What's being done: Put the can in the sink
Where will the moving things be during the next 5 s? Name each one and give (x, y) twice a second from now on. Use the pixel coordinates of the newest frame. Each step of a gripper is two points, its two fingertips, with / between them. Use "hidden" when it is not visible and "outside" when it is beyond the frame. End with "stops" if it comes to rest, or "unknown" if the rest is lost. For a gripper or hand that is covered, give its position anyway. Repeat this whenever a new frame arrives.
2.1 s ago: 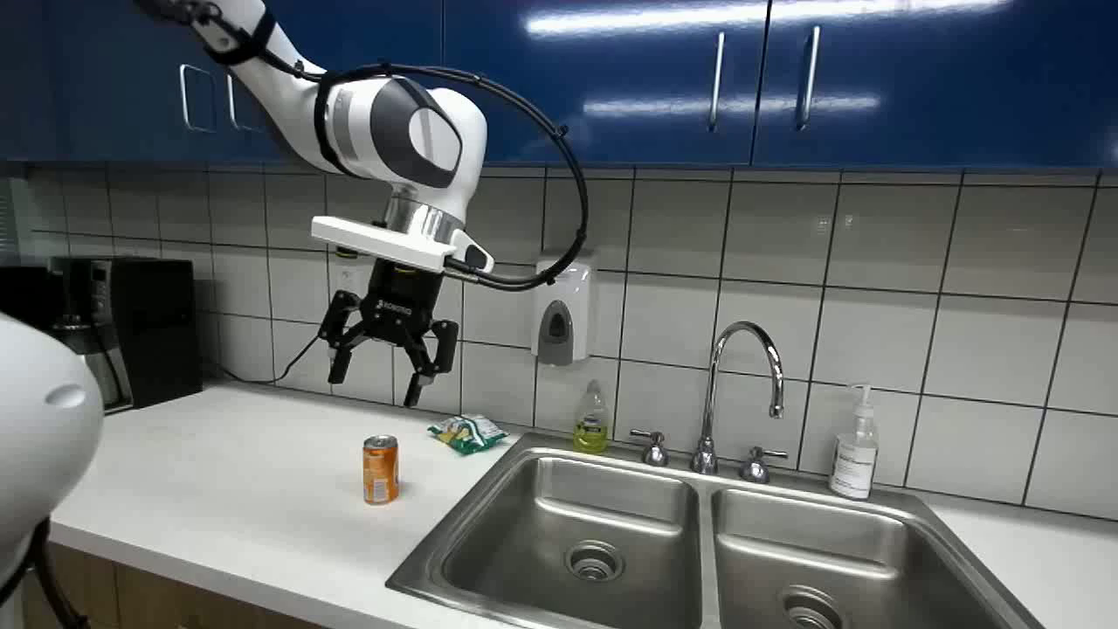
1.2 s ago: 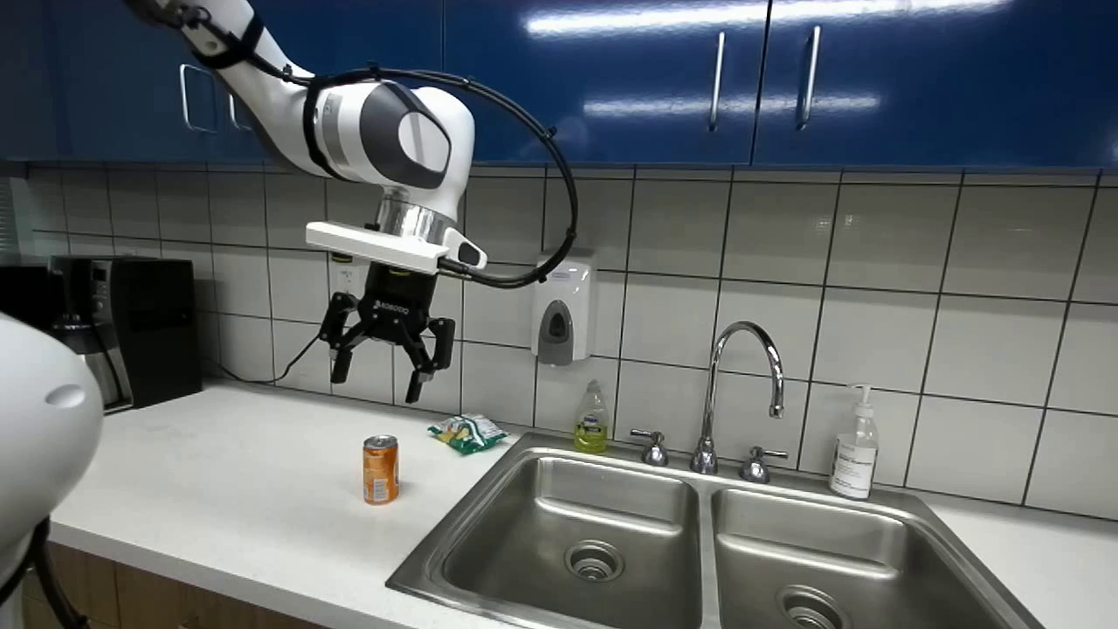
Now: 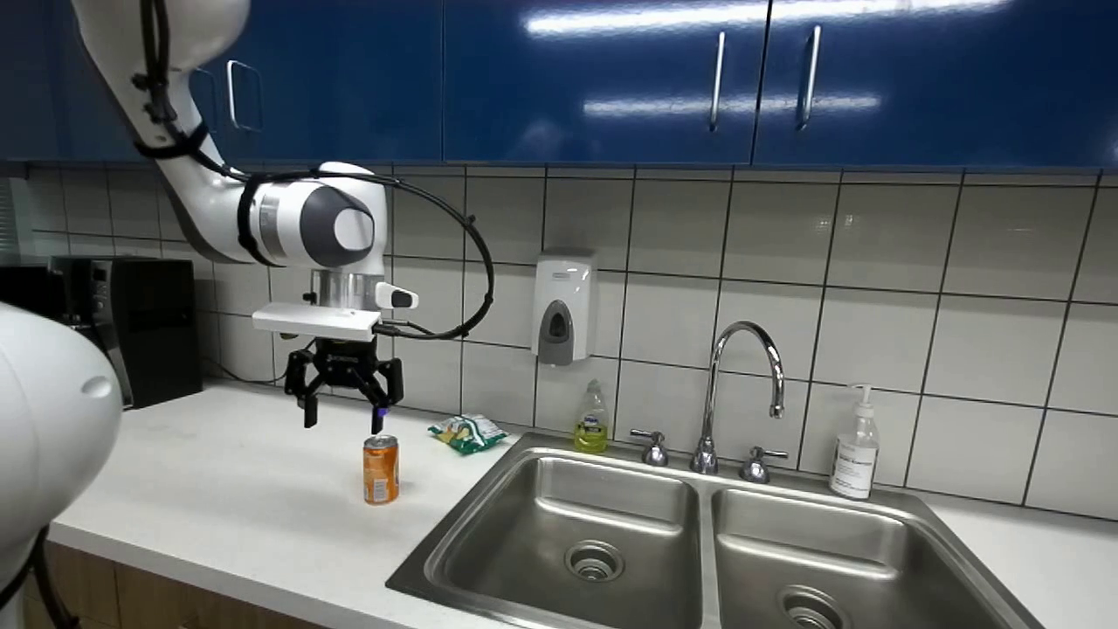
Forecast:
orange drink can: (381, 470) (381, 470) (381, 470) (381, 470) (381, 470) (381, 470) (381, 470) (383, 470) (383, 470) (385, 452) (398, 446)
gripper: (375, 430)/(312, 425) (398, 453)/(341, 450) (405, 467)/(351, 462) (399, 467)/(346, 463) (399, 464)/(347, 460) (403, 463)/(352, 458) (406, 461)/(355, 456) (399, 466)/(364, 462) (399, 466)/(365, 462) (401, 449)/(367, 445) (414, 443)/(381, 439)

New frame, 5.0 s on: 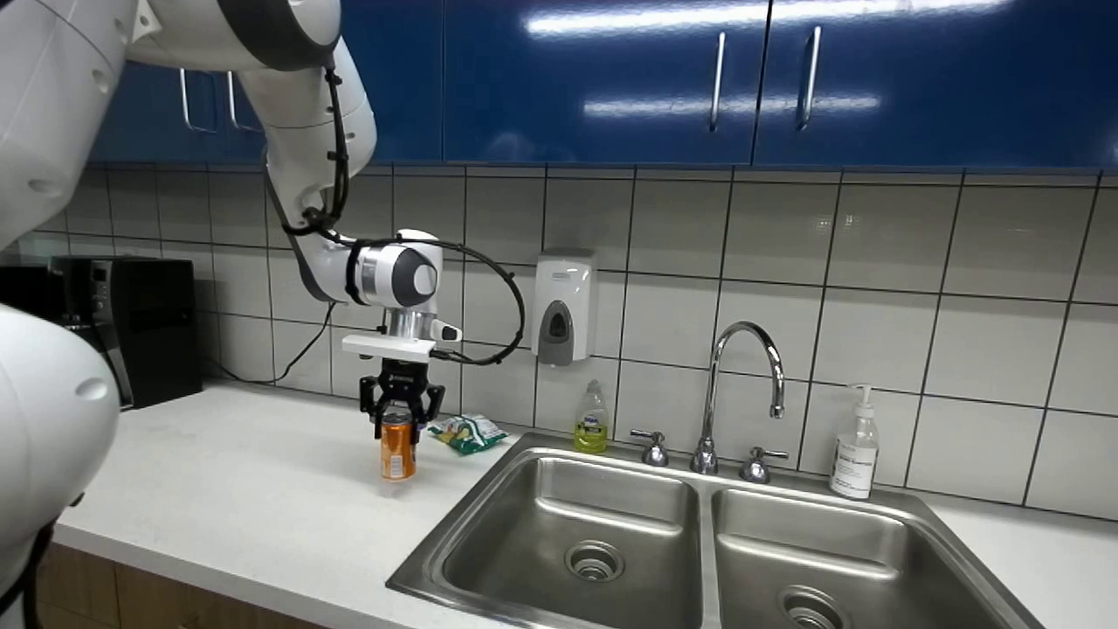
orange drink can: (398, 446) (451, 454) (505, 470) (537, 491) (552, 539) (561, 574) (562, 582) stops
gripper: (414, 443)/(381, 439) (467, 453)/(435, 447) (521, 469)/(489, 459) (551, 492)/(520, 479) (568, 542)/(537, 527) (574, 575)/(544, 558) (576, 583)/(546, 567) (577, 585)/(548, 569) (578, 587)/(549, 571) (581, 588)/(550, 571) (595, 573)/(551, 550)

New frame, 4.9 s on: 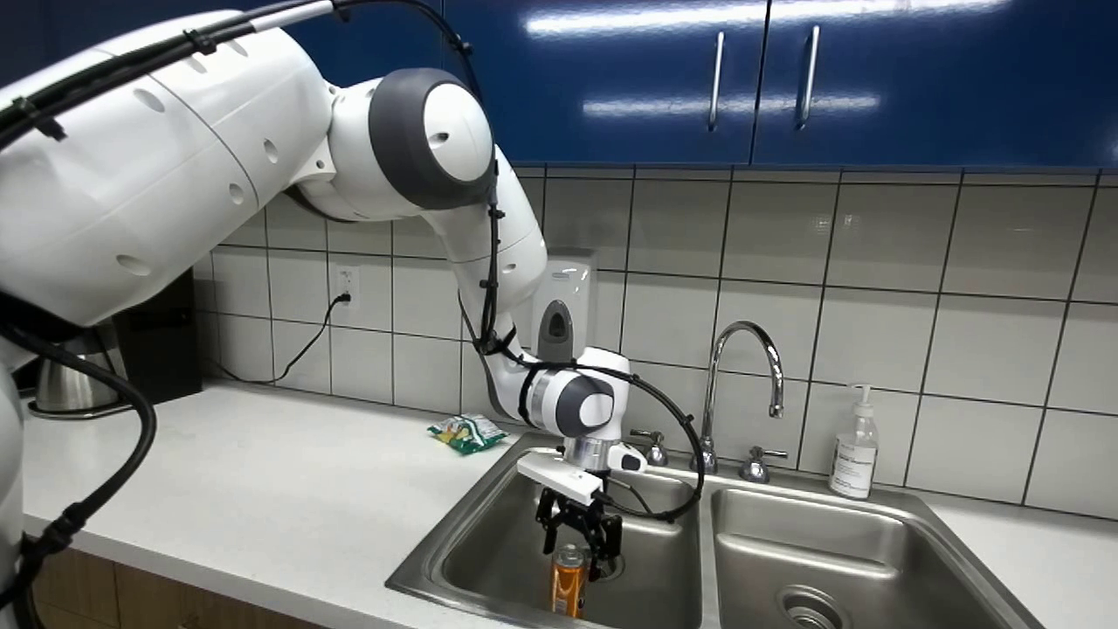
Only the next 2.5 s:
gripper: (593, 580)/(549, 556) (603, 542)/(560, 521) (596, 514)/(551, 496) (549, 507)/(502, 490) (496, 523)/(444, 502) (445, 526)/(388, 502)

